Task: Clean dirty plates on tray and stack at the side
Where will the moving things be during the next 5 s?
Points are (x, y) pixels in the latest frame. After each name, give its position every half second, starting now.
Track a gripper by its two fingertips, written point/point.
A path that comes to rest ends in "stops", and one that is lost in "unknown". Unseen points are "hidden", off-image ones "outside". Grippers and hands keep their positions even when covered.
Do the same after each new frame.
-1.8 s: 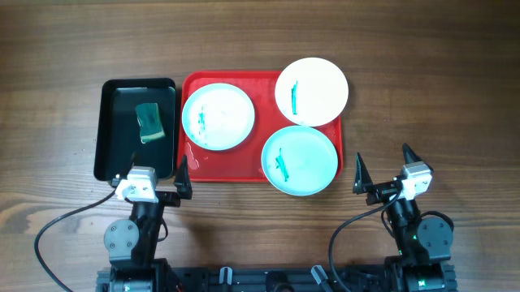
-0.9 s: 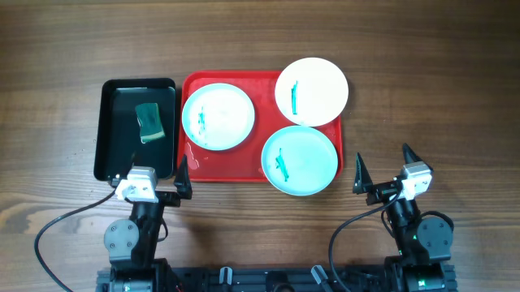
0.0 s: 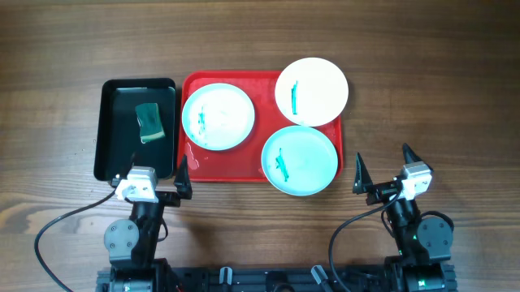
robot's left gripper: (138, 153)/(181, 154) (138, 153)/(181, 154) (138, 153)/(181, 154) (137, 152)/(180, 153) (134, 149)/(179, 151) (138, 153)/(181, 154) (139, 153)/(182, 155) (121, 121)/(168, 117) (139, 111)/(179, 101) (113, 120)/(148, 102) (114, 117)/(145, 101)
robot's right gripper: (359, 154)/(402, 145) (359, 154)/(402, 145) (359, 154)/(402, 145) (359, 153)/(403, 144) (359, 154)/(403, 145) (359, 154)/(403, 145) (351, 155)/(394, 141) (337, 108)/(375, 96) (304, 93)/(335, 91) (250, 88)/(267, 87) (249, 104)/(257, 104)

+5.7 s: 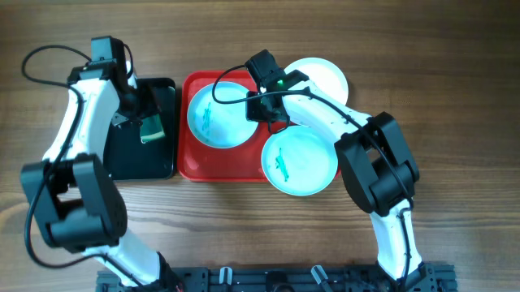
green and yellow sponge: (149, 122) (150, 125) (152, 127) (151, 120) (188, 110) (216, 120) (214, 127) (205, 131) (197, 133) (210, 133) (224, 141)
light blue plate: (223, 115) (223, 115) (224, 115) (225, 121) stops
robot's left gripper: (138, 119)/(156, 112) (142, 122)/(153, 119) (153, 122)/(153, 122) (146, 110)/(146, 110) (193, 94)/(193, 94) (211, 111)/(211, 111) (208, 127)/(208, 127) (218, 112)/(218, 112) (197, 124)/(197, 124) (212, 120)/(212, 120) (230, 143)/(230, 143)
robot's right gripper: (257, 115)/(258, 115) (257, 116)/(258, 116) (257, 116)/(258, 116) (258, 120)/(259, 120) (258, 120)/(258, 120) (258, 120)/(258, 120) (257, 120)/(257, 120) (257, 120)/(258, 120) (255, 127)/(255, 127) stops

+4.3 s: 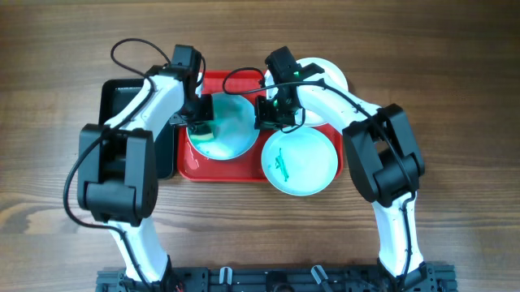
green and yellow sponge: (201, 130) (227, 140) (218, 141) (225, 132) (232, 124) (233, 117) (209, 116) (174, 97) (173, 100) stops
light blue plate: (224, 126) (227, 125) (224, 123) (224, 123) (223, 122) (222, 122) (221, 123) (224, 125) (247, 109) (258, 88) (259, 94)
robot's left gripper: (203, 123)/(203, 123) (232, 137)/(233, 137) (218, 135)/(218, 135) (208, 130)/(208, 130) (199, 112)/(199, 112) (246, 124)/(246, 124) (202, 107)/(202, 107) (168, 84)/(168, 84) (166, 88)/(166, 88) stops
robot's right gripper: (257, 128)/(257, 128) (260, 126)/(260, 126) (257, 126)/(257, 126) (255, 125)/(255, 125) (254, 125)/(255, 125) (256, 124)/(256, 124) (254, 124)/(255, 124) (259, 127)/(259, 127) (286, 97)/(286, 97) (286, 87)/(286, 87) (274, 101)/(274, 101)

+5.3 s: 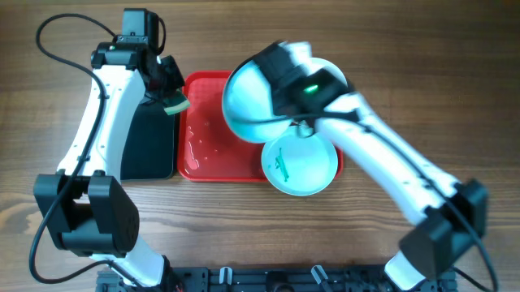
light blue plate: (258, 101) (348, 79) (401, 104) (396, 117) stops
mint green plate: (299, 161) (299, 161) (299, 161) (299, 161) (299, 161) (299, 161) (302, 162) (300, 162) (300, 162) (300, 161) (280, 151)
robot's right gripper: (299, 90)/(299, 90) (413, 84)/(413, 84) (434, 124)/(434, 124) (421, 137)/(430, 145) (351, 139)/(362, 142) (333, 149)/(343, 150) (335, 156)/(339, 156) (338, 152)/(342, 153) (323, 148)/(332, 147) (319, 138)/(331, 136) (324, 156)/(325, 156)

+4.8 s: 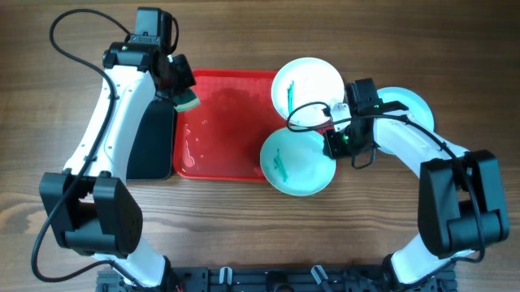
green and yellow sponge: (185, 100) (185, 100) (190, 106) (209, 129) (224, 136) (228, 144) (232, 151) (220, 132) (227, 144) (222, 124) (204, 99)
mint green plate: (298, 161) (242, 133) (235, 132) (233, 134) (233, 135) (232, 135) (232, 136) (234, 127) (233, 134) stops
robot's left gripper: (179, 86)/(179, 86) (179, 86)/(179, 86) (186, 89)/(186, 89) (210, 117)/(210, 117) (243, 140)/(243, 140) (206, 128)/(206, 128) (234, 142)/(234, 142) (223, 121)/(223, 121) (227, 144)/(227, 144) (233, 110)/(233, 110) (195, 87)/(195, 87)
robot's right gripper: (325, 152)/(329, 152) (282, 128)/(282, 128) (268, 135)/(269, 136) stops

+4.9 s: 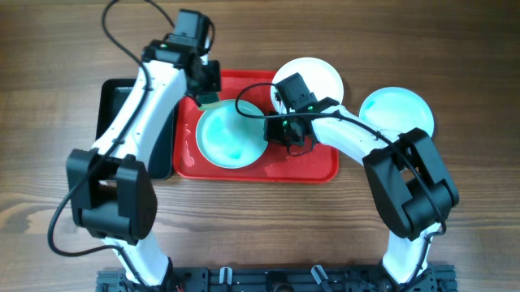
green and yellow sponge: (207, 99) (190, 101) (193, 101) (193, 101) (193, 101) (195, 103) stops
mint green plate: (232, 134) (227, 135) (269, 121) (275, 113) (279, 114) (346, 110) (403, 109) (395, 118) stops
white plate: (307, 92) (307, 92) (307, 92) (307, 92) (307, 92) (307, 92) (307, 92) (307, 92) (298, 101) (286, 114) (278, 123)
robot's left gripper: (205, 86)/(205, 86) (186, 87)/(187, 87) (189, 87)/(189, 87) (189, 87)/(189, 87) (189, 87)/(189, 87) (194, 89)/(194, 89) stops
robot's right gripper: (265, 136)/(267, 137) (261, 140)/(261, 140) (307, 120)/(307, 120) (309, 108)/(309, 108) (299, 121)/(299, 121) (408, 98)/(408, 98) (435, 130)/(437, 132) (382, 107)/(393, 114) (328, 114)/(332, 117) (303, 132)/(315, 135) (306, 110)/(314, 108)

